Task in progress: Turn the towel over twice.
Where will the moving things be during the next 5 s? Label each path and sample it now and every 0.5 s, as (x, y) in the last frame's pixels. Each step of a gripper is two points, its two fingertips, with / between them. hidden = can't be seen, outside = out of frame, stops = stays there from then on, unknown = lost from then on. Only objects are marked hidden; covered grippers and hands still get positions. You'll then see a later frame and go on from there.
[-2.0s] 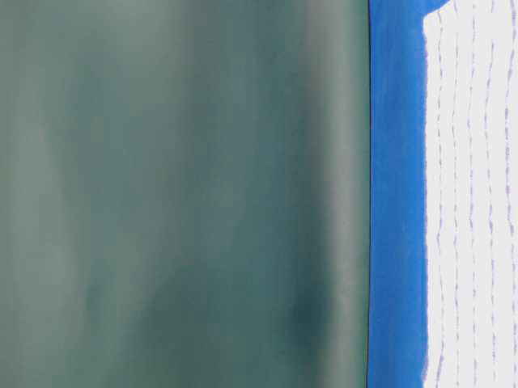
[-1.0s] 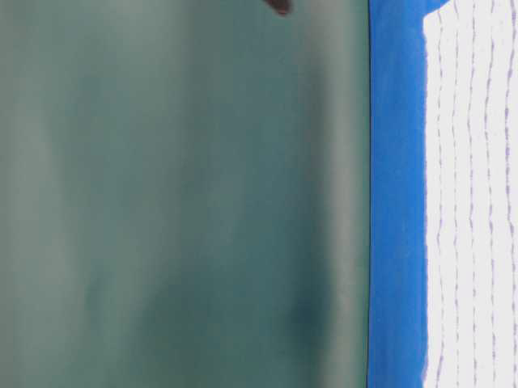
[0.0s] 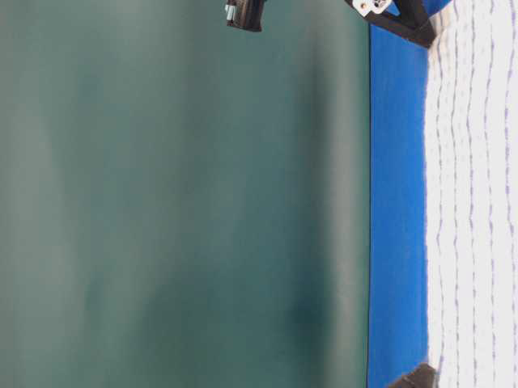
white towel with blue stripes: (474, 196) (474, 196) (460, 197) (379, 200) (302, 189) (277, 185) (302, 187) (435, 192) (474, 194) stops
left gripper: (424, 365)/(435, 372) (426, 372)/(433, 378) (385, 369)/(391, 375) (221, 350)/(227, 355) (154, 348)/(160, 352) (130, 349)/(137, 352) (198, 371)/(207, 375) outside outside outside outside
right gripper: (428, 46)/(434, 37) (425, 44)/(431, 37) (389, 45)/(395, 38) (265, 36)/(270, 30) (164, 15)/(169, 9) (138, 7)/(144, 2) outside outside outside outside outside

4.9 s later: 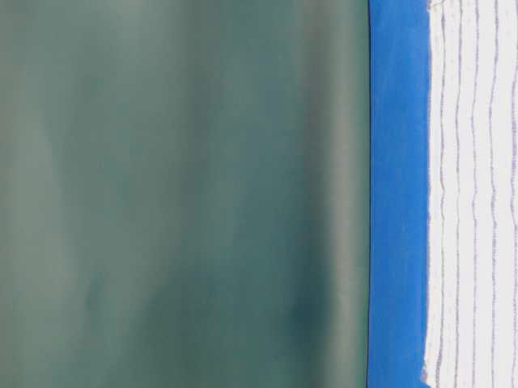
white towel with blue stripes: (474, 194) (474, 194) (474, 194) (474, 194) (474, 194) (474, 194) (474, 194) (473, 194) (469, 194) (382, 193) (292, 192)
left gripper: outside outside outside outside outside outside outside (428, 353)/(437, 359) (419, 359)/(427, 365) (278, 348)/(286, 353) (151, 342)/(159, 346)
right gripper: outside outside outside outside outside outside outside (428, 13)/(435, 6) (414, 13)/(420, 6) (286, 12)/(292, 6) (166, 9)/(172, 4)

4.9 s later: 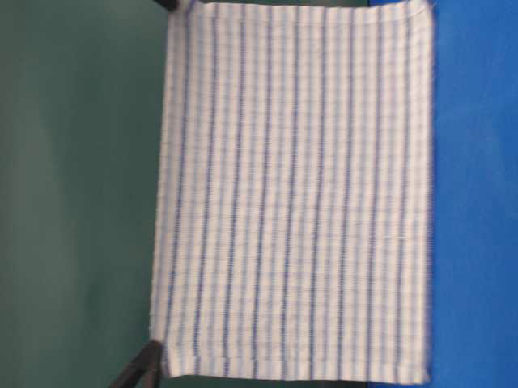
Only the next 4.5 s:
white towel with blue stripes: (295, 192) (278, 191) (340, 204) (402, 199) (464, 193) (475, 192) stops
left gripper: (154, 342)/(161, 346) (140, 343)/(148, 348) (224, 367)/(236, 373) outside outside outside outside outside outside outside
right gripper: (172, 10)/(178, 5) (141, 4)/(147, 1) outside outside outside outside outside outside outside outside

